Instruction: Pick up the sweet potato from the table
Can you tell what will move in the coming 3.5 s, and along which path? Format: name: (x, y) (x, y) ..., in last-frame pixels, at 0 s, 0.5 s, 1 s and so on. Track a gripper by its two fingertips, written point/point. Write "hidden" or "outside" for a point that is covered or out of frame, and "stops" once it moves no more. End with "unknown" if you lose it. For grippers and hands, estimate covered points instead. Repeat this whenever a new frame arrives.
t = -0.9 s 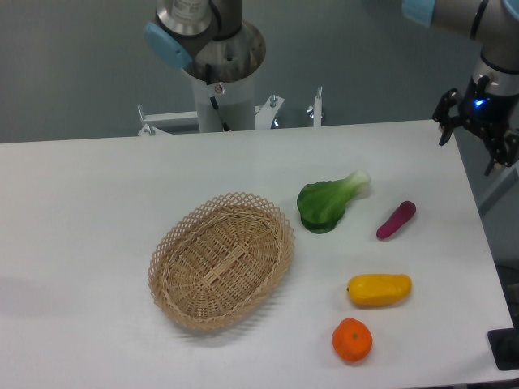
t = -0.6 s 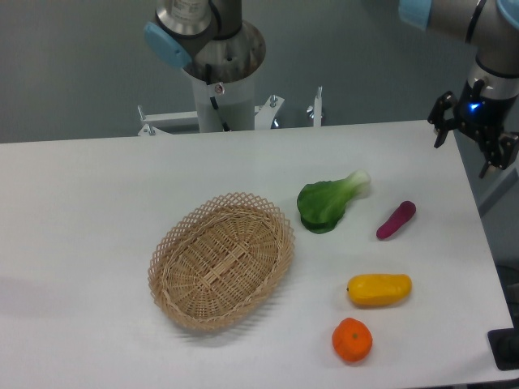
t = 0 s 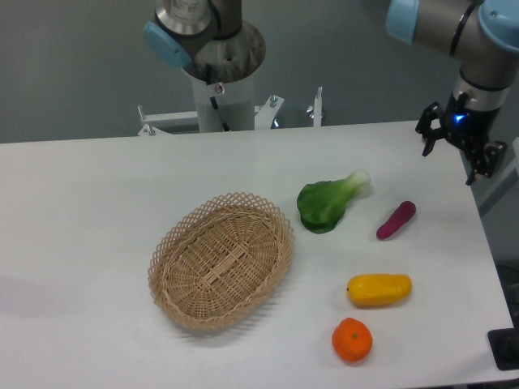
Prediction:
purple sweet potato: (397, 220) (397, 220) (397, 220) (397, 220) (396, 221) (397, 222) (409, 225) (416, 226)
gripper: (469, 179)/(428, 153) (443, 203)/(404, 179) (430, 215)/(395, 191) (426, 223)/(393, 199) (416, 221)/(396, 206) (410, 217)/(402, 211) (425, 218)/(417, 213) (419, 220)/(409, 215)

